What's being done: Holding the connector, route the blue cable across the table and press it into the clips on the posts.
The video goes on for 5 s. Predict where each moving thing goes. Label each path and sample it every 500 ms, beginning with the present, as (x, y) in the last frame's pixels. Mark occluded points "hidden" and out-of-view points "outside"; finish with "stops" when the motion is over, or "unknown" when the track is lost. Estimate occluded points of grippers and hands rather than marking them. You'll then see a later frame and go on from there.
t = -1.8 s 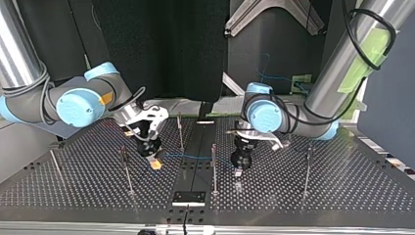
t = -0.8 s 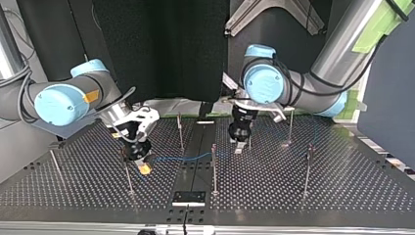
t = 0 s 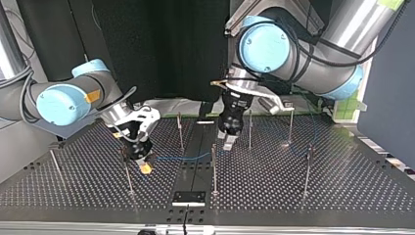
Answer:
blue cable: (251, 132) (251, 130) (251, 130) (251, 130) (251, 130) (251, 130) (251, 129) (250, 127) (249, 125) stops
cable connector: (150, 160) (150, 160) (150, 160) (150, 160) (150, 160) (150, 160) (153, 153) (153, 140) (154, 128) (156, 117) (156, 107)
robot's left gripper: (223, 142) (198, 140) (188, 145) (186, 160) (188, 161) (187, 159) (189, 145) (196, 132) (193, 119) (189, 112) (188, 114)
robot's right gripper: (151, 163) (150, 163) (150, 163) (150, 163) (151, 163) (151, 163) (154, 156) (156, 142) (151, 132) (155, 120) (158, 108)

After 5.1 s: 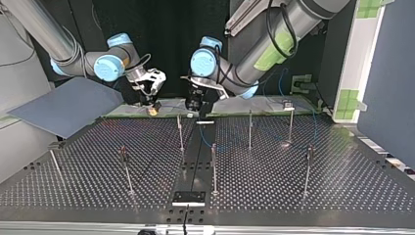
blue cable: (248, 123) (246, 124) (244, 125) (242, 125) (240, 126) (239, 126) (236, 127) (234, 127) stops
cable connector: (156, 107) (149, 115) (145, 116) (142, 118) (139, 120) (136, 122) (132, 123) (128, 123) stops
robot's left gripper: (188, 115) (192, 116) (193, 124) (196, 130) (198, 139) (201, 132) (189, 123) (178, 107) (159, 97) (157, 99) (156, 104)
robot's right gripper: (157, 108) (150, 117) (146, 117) (141, 119) (140, 123) (137, 124) (133, 123) (126, 127) stops

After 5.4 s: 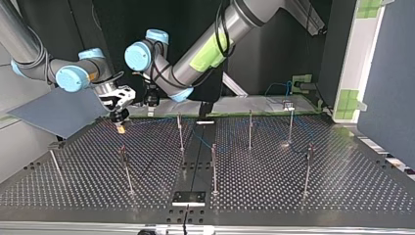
blue cable: (232, 128) (231, 129) (231, 129) (231, 129) (231, 129) (231, 129) (231, 129) (231, 130) (227, 133) (224, 134) (222, 135)
cable connector: (125, 124) (123, 125) (123, 125) (123, 125) (123, 125) (121, 127) (118, 129) (112, 130) (102, 136) (97, 137) (95, 138)
robot's left gripper: (150, 111) (158, 109) (152, 117) (158, 118) (149, 124) (154, 124) (157, 122) (153, 126) (150, 129) (142, 128) (141, 138)
robot's right gripper: (127, 127) (124, 127) (124, 127) (124, 127) (125, 127) (123, 129) (119, 131) (113, 134) (103, 139) (97, 141) (95, 142)

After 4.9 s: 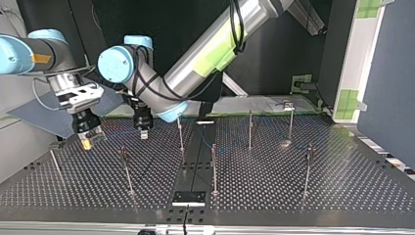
blue cable: (222, 135) (220, 136) (216, 139) stops
cable connector: (95, 138) (92, 139) (86, 141) (79, 143) (78, 143) (80, 143) (83, 142) (86, 142) (89, 142) (94, 141) (98, 141)
robot's left gripper: (142, 137) (138, 144) (139, 161) (140, 163) (142, 156) (145, 145) (134, 121) (134, 123) (135, 127) (145, 131) (154, 127)
robot's right gripper: (96, 141) (93, 142) (87, 144) (80, 146) (79, 147) (82, 147) (83, 147) (86, 146) (90, 146) (94, 146) (99, 145)

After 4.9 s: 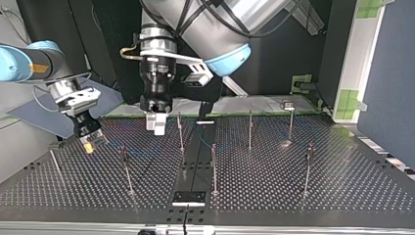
robot's left gripper: (152, 129) (165, 118) (175, 104) (169, 90) (187, 81) (211, 68) (226, 55) (234, 48) stops

